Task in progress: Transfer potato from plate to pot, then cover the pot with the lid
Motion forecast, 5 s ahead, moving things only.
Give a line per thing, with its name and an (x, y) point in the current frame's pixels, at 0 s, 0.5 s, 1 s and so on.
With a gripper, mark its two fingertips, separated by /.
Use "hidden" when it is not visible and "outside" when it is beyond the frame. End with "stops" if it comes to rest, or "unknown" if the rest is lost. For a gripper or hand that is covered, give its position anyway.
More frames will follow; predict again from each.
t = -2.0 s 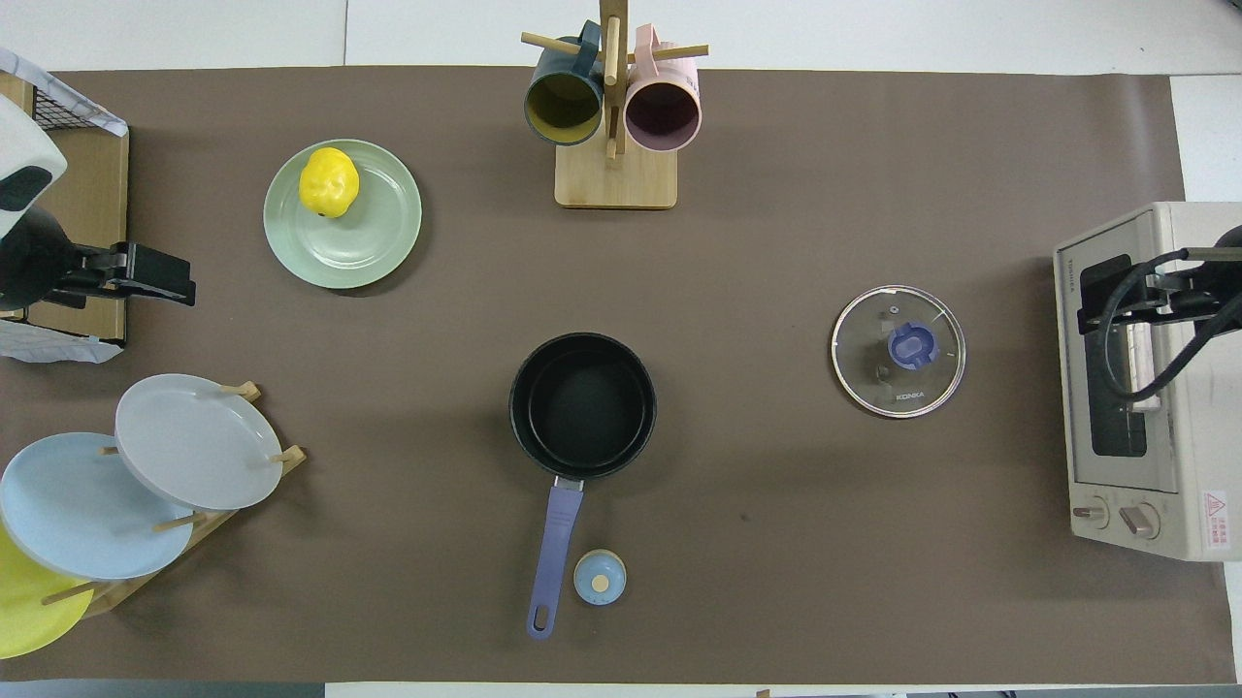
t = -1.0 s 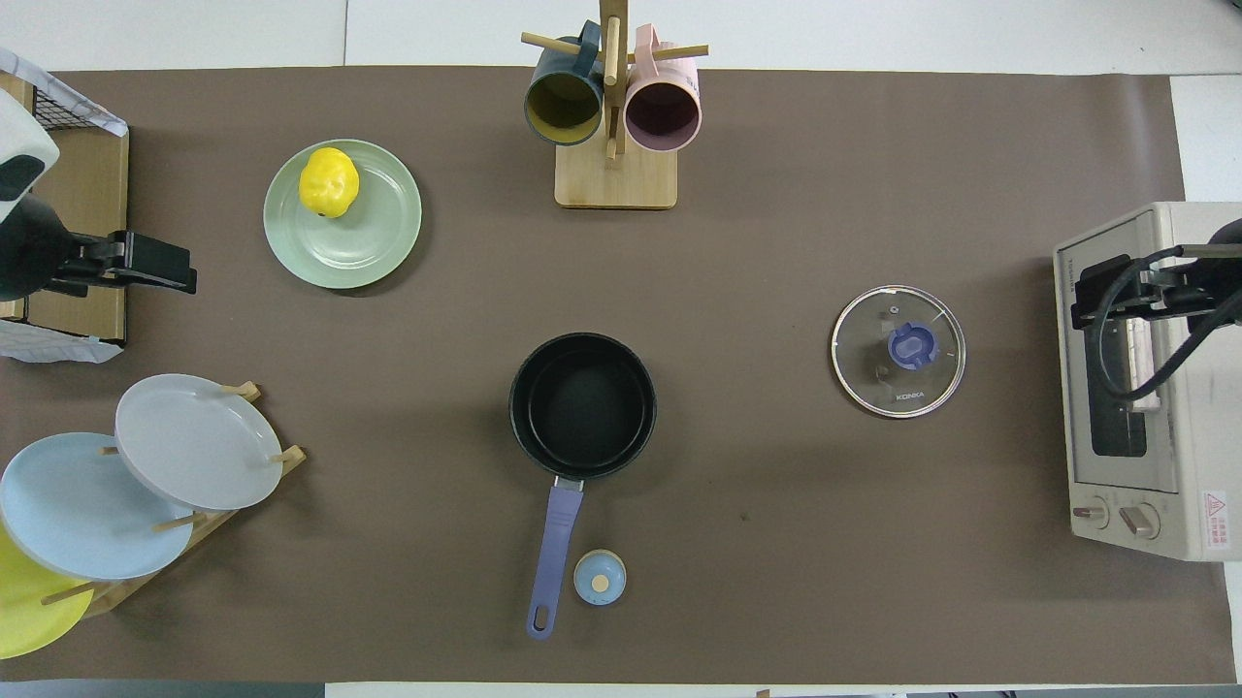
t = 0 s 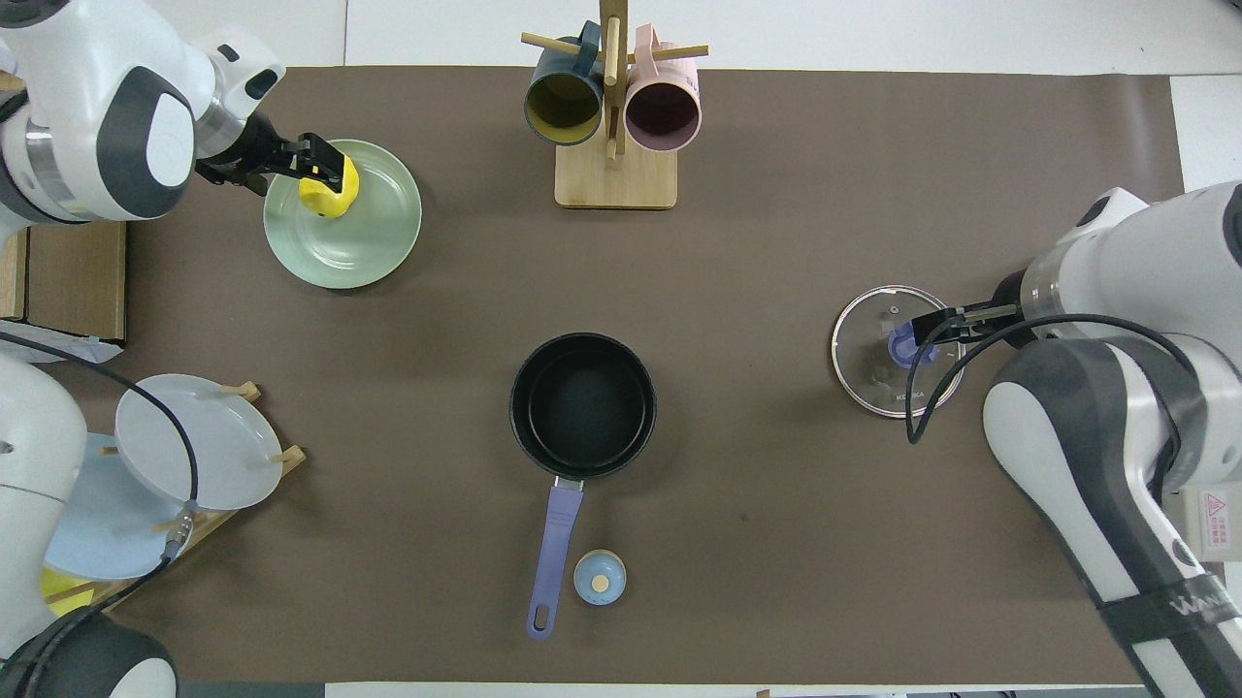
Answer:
yellow potato: (328, 182) (328, 182) (332, 182) (332, 182) (327, 176) (310, 160) (324, 180) (538, 360) (572, 409) hidden hidden
glass lid with blue knob: (897, 351) (897, 351) (895, 351) (895, 351) (896, 352) (899, 355) (922, 348) (881, 343) (873, 345) stops
robot's left gripper: (340, 183)/(272, 187) (345, 173)/(277, 176) (367, 186)/(301, 184) (363, 186)/(297, 184) (358, 194)/(316, 192) (343, 175)/(299, 173) (424, 230)/(369, 234) (580, 358)/(532, 361) (600, 404)/(555, 407) (608, 415)/(565, 417) (607, 411)/(565, 414)
robot's right gripper: (1000, 325)/(920, 335) (959, 333)/(888, 345) (945, 335)/(878, 347) (944, 340)/(876, 346) (938, 342)/(879, 346) (931, 346)/(884, 350) (968, 326)/(917, 337) (918, 321)/(866, 339) (911, 322)/(859, 341) stops

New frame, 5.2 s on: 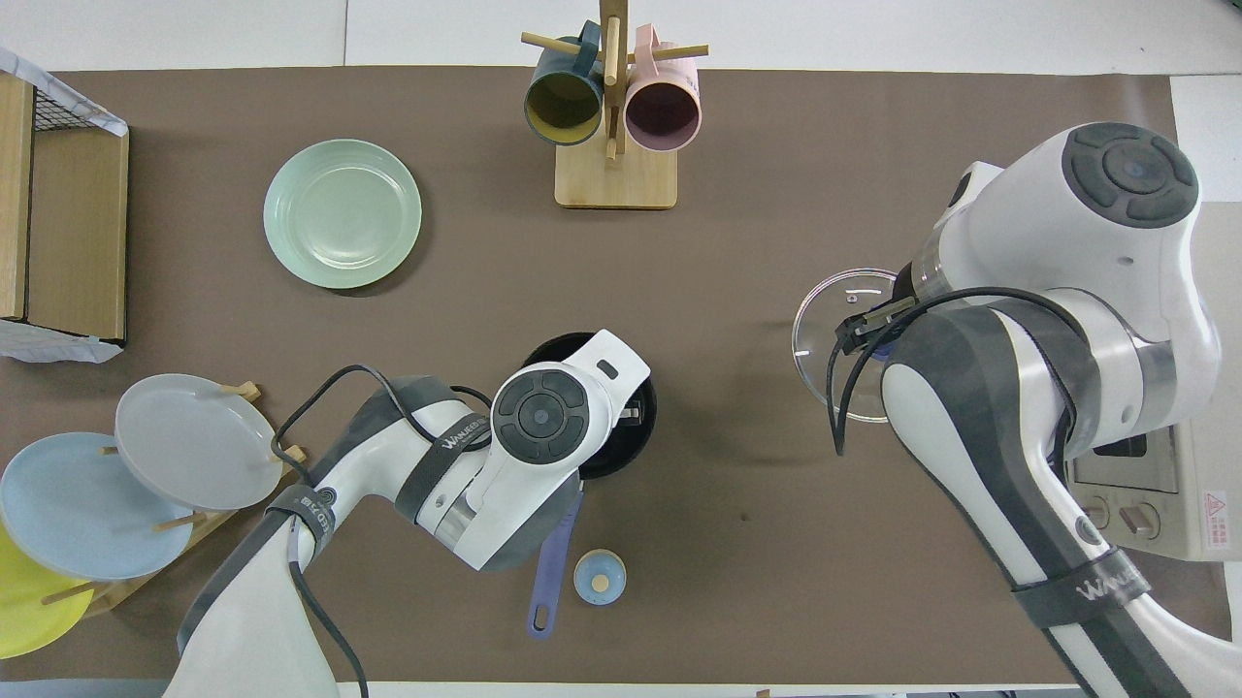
glass lid with blue knob: (867, 345) (840, 345) (802, 345) (637, 392) hidden hidden hidden hidden hidden hidden hidden
robot's left gripper: (607, 411)/(564, 413) (609, 394)/(538, 397) (530, 329)/(447, 331) (265, 261)/(166, 256) (165, 292)/(66, 283) (134, 299)/(28, 288) (113, 317)/(0, 305) (126, 323)/(14, 310) (138, 333)/(29, 321) (127, 335)/(18, 325) (125, 331)/(15, 327)
robot's right gripper: (905, 323)/(854, 343) (904, 320)/(852, 339) (853, 323)/(798, 342) (658, 380)/(596, 392) (589, 387)/(533, 399) (607, 381)/(552, 391) (603, 397)/(550, 407) (607, 404)/(554, 413) stops

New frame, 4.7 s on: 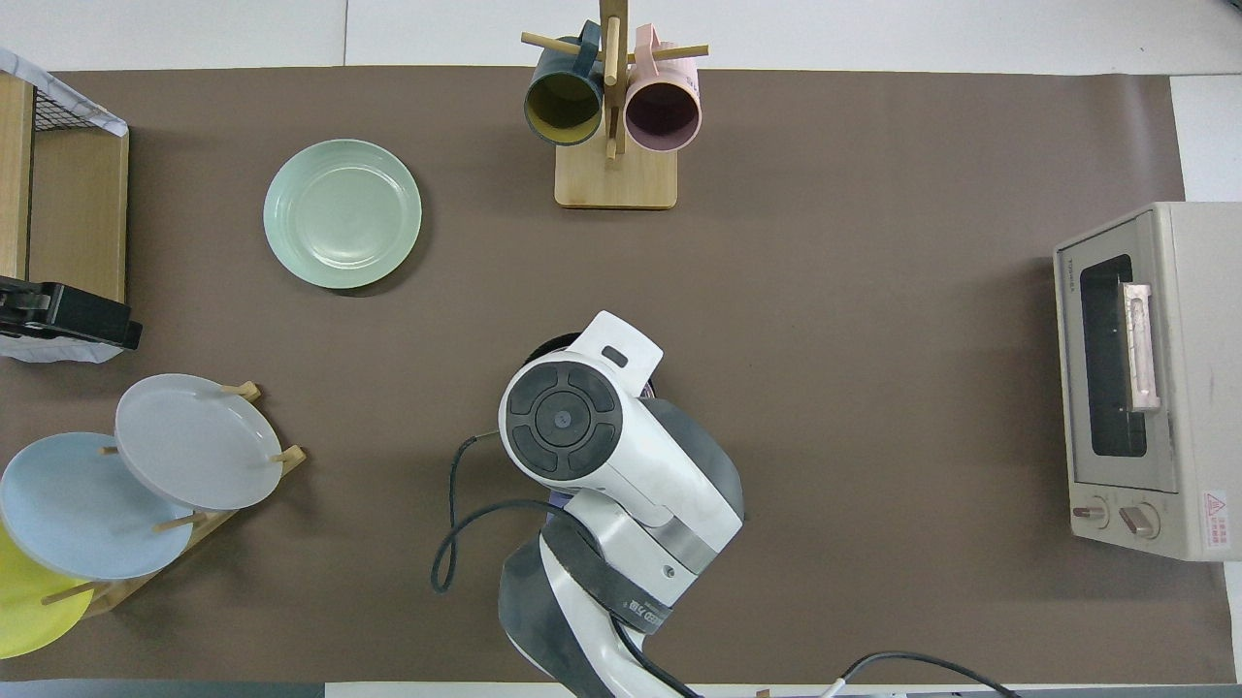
robot's left gripper: (127, 333)/(18, 326) (123, 329)/(12, 329) (120, 328)/(9, 329) (118, 329)/(7, 329) (86, 335)/outside (114, 342)/(2, 348) (115, 342)/(3, 348) stops
robot's right gripper: (603, 409)/(550, 419) (604, 405)/(551, 417) (604, 398)/(552, 410) (606, 393)/(554, 406) (636, 376)/(559, 391) (673, 337)/(586, 344) (811, 307)/(716, 312) (1027, 330)/(920, 333) (1116, 322)/(1008, 327) (1137, 322)/(1029, 323) (1149, 322)/(1041, 321)

